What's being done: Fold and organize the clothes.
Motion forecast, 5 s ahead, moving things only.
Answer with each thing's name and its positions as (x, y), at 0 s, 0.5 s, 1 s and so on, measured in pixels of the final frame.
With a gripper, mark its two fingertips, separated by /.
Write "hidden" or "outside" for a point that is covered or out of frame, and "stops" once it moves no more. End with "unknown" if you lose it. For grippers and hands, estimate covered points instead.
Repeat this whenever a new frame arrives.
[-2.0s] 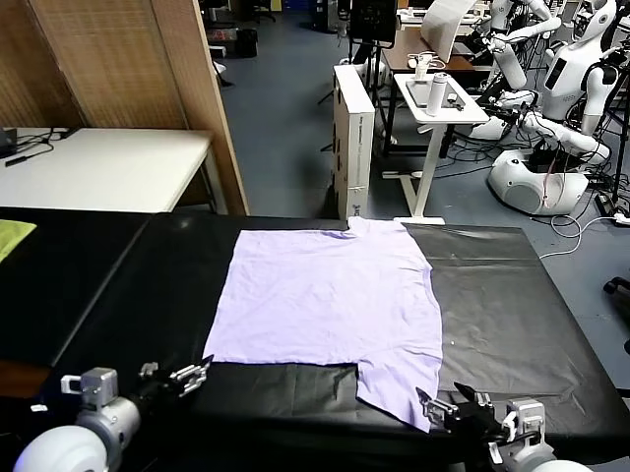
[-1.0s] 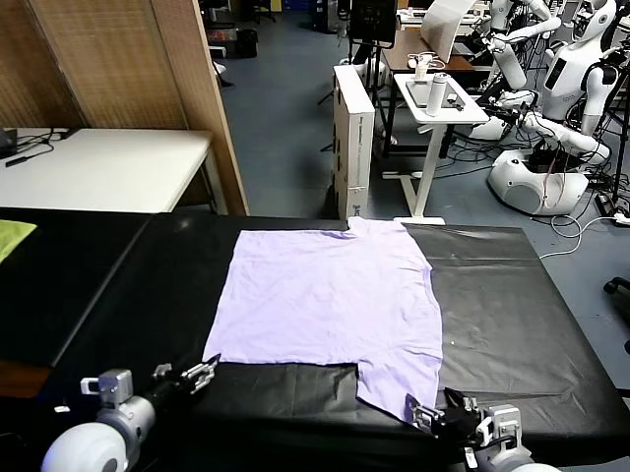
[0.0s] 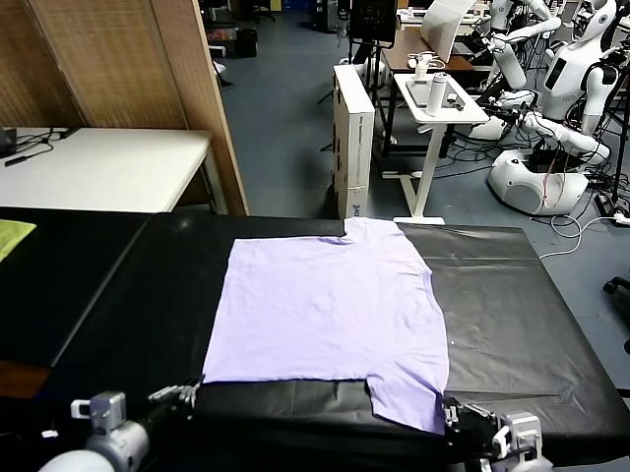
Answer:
lavender T-shirt: (334, 316) (333, 329) (329, 311) (329, 295) (329, 292) (329, 292) (329, 292) (329, 292) (329, 292) (329, 292) (326, 309)
robot's left gripper: (206, 377)/(209, 377) (195, 385)/(199, 385) (198, 335)/(201, 335) (203, 309)/(207, 308) (219, 303)/(222, 303) (220, 302)/(224, 302) (212, 304)/(230, 304) (201, 319)/(237, 320) (206, 333)/(241, 333) (217, 337)/(232, 337) (212, 346)/(215, 346)
robot's right gripper: (443, 396)/(439, 397) (435, 399)/(431, 399) (428, 328)/(425, 329) (425, 293)/(421, 293) (415, 281)/(412, 281) (417, 288)/(414, 288) (439, 290)/(404, 294) (463, 310)/(425, 316) (459, 330)/(425, 335) (440, 335)/(437, 336) (455, 338)/(452, 338)

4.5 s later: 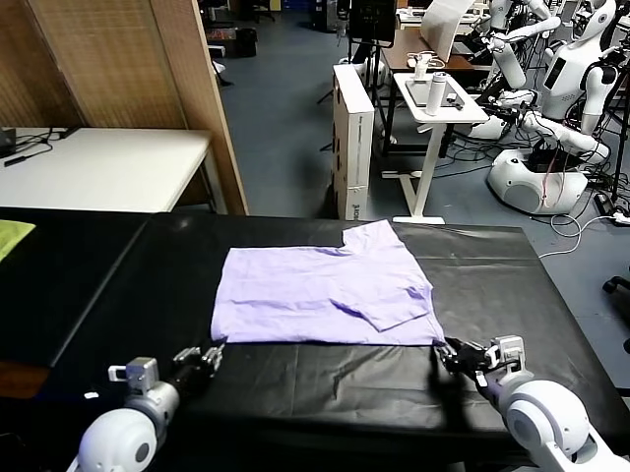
lavender T-shirt: (329, 292) (326, 309) (323, 326) (320, 336) stops
robot's left gripper: (217, 337)/(232, 337) (212, 346)/(215, 346) (202, 378)/(205, 378) (193, 387)/(207, 388) (166, 355)/(206, 357) (167, 288)/(203, 288) (186, 265)/(217, 264) (193, 274)/(223, 272) (198, 284)/(228, 283) (209, 287)/(235, 287) (225, 289)/(229, 289)
robot's right gripper: (440, 335)/(437, 336) (455, 338)/(452, 338) (457, 376)/(453, 376) (464, 389)/(426, 397) (462, 341)/(422, 348) (437, 278)/(402, 280) (410, 254)/(378, 257) (410, 255)/(378, 258) (411, 263)/(380, 265) (408, 267)/(381, 269) (395, 268)/(391, 269)

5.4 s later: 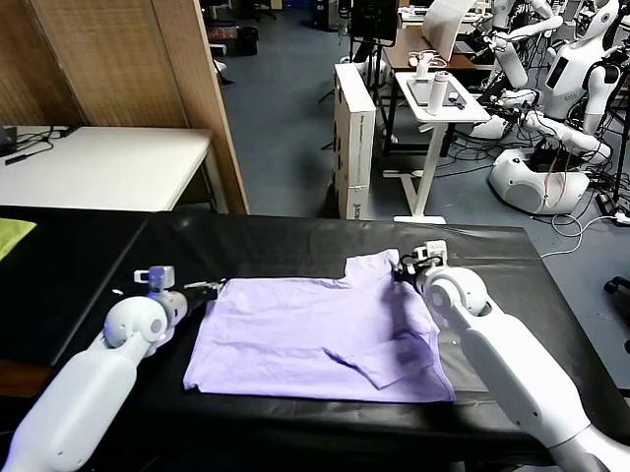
lavender T-shirt: (322, 337) (322, 339) (322, 343) (322, 349) (323, 355) (324, 358) (322, 361) stops
robot's left gripper: (227, 286)/(230, 286) (219, 286)/(222, 286) (211, 295)/(214, 295) (212, 303)/(216, 304) (208, 326)/(212, 326) (207, 345)/(210, 346) (203, 352)/(206, 352) (173, 361)/(211, 361) (172, 341)/(209, 341) (186, 329)/(221, 330) (191, 333)/(226, 333)
robot's right gripper: (397, 259)/(394, 260) (405, 261)/(402, 262) (419, 279)/(416, 279) (426, 309)/(423, 309) (427, 323)/(423, 324) (425, 334)/(422, 335) (429, 337)/(415, 342) (438, 336)/(403, 348) (442, 322)/(406, 331) (439, 304)/(404, 309) (434, 308)/(405, 311)

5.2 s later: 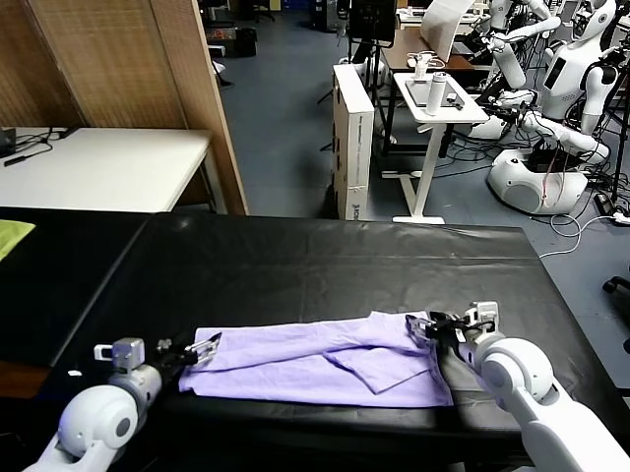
lavender T-shirt: (321, 363) (322, 362) (322, 355) (318, 352) (317, 352) (317, 352) (317, 352) (317, 352) (305, 351) (278, 348) (227, 345)
robot's left gripper: (191, 332)/(226, 333) (208, 327)/(218, 328) (213, 315)/(216, 315) (203, 303)/(216, 303) (188, 324)/(219, 326) (182, 333)/(210, 330) (194, 336)/(221, 333) (198, 340)/(225, 337) (214, 340)/(219, 339) (181, 328)/(185, 328) (119, 317)/(124, 316)
robot's right gripper: (433, 311)/(406, 313) (421, 315)/(418, 315) (424, 315)/(421, 315) (435, 310)/(405, 313) (443, 288)/(408, 296) (451, 310)/(413, 318) (451, 315)/(413, 323) (447, 314)/(410, 322) (445, 316)/(407, 323) stops

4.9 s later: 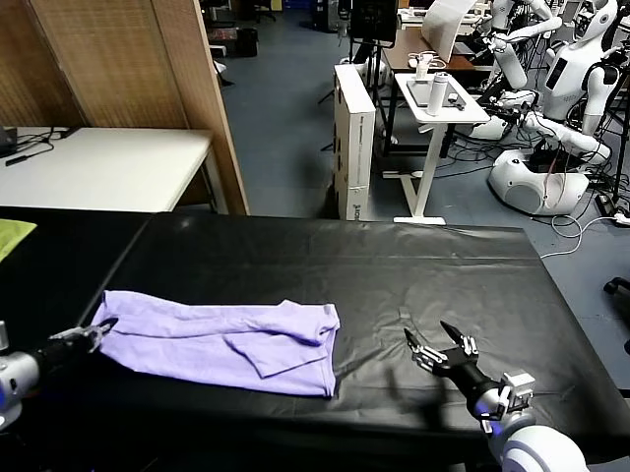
lavender T-shirt: (222, 345) (250, 345) (266, 346) (271, 347) (275, 348) stops
robot's left gripper: (117, 320)/(122, 319) (188, 314)/(193, 313) (259, 324)/(264, 324) (299, 331)/(303, 331) (310, 333)/(314, 333) (309, 336)/(317, 336) (273, 333)/(305, 334) (221, 323)/(255, 322) (210, 321)/(245, 320) stops
robot's right gripper: (442, 319)/(405, 325) (454, 326)/(416, 331) (466, 336)/(426, 340) (469, 338)/(429, 342) (470, 340)/(430, 344) (469, 341)/(429, 345) (455, 335)/(416, 341) (411, 326)/(375, 339) (362, 341)/(329, 361) (348, 353)/(317, 374) (329, 365)/(325, 367)

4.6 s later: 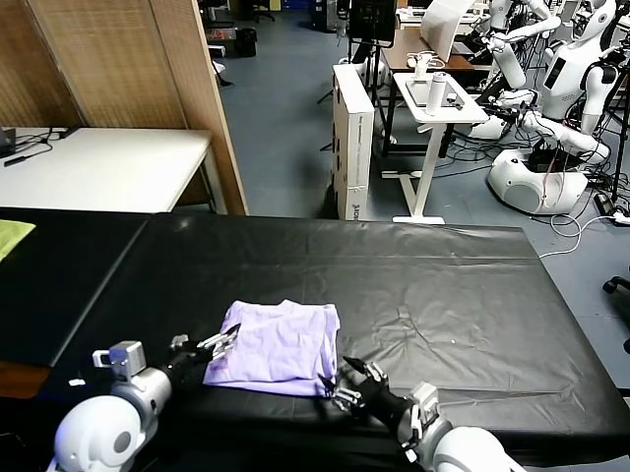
lavender T-shirt: (276, 349) (276, 350) (277, 352) (277, 352) (277, 352) (277, 352) (266, 349) (234, 340) (147, 320) (176, 321) (218, 326)
robot's left gripper: (210, 325)/(245, 323) (205, 324)/(240, 322) (203, 323)/(238, 320) (203, 326)/(236, 322) (210, 331)/(240, 324) (215, 337)/(243, 328) (230, 335)/(239, 331) (204, 323)/(207, 322) (117, 295)/(120, 294) (158, 283)/(162, 282) (287, 300)/(290, 299)
robot's right gripper: (347, 354)/(317, 374) (329, 367)/(326, 369) (337, 368)/(327, 375) (377, 335)/(342, 353) (390, 329)/(354, 345) (393, 331)/(357, 347) (394, 332)/(357, 347) (396, 332)/(360, 346) (395, 329)/(359, 340) (398, 331)/(362, 342) (404, 337)/(367, 348)

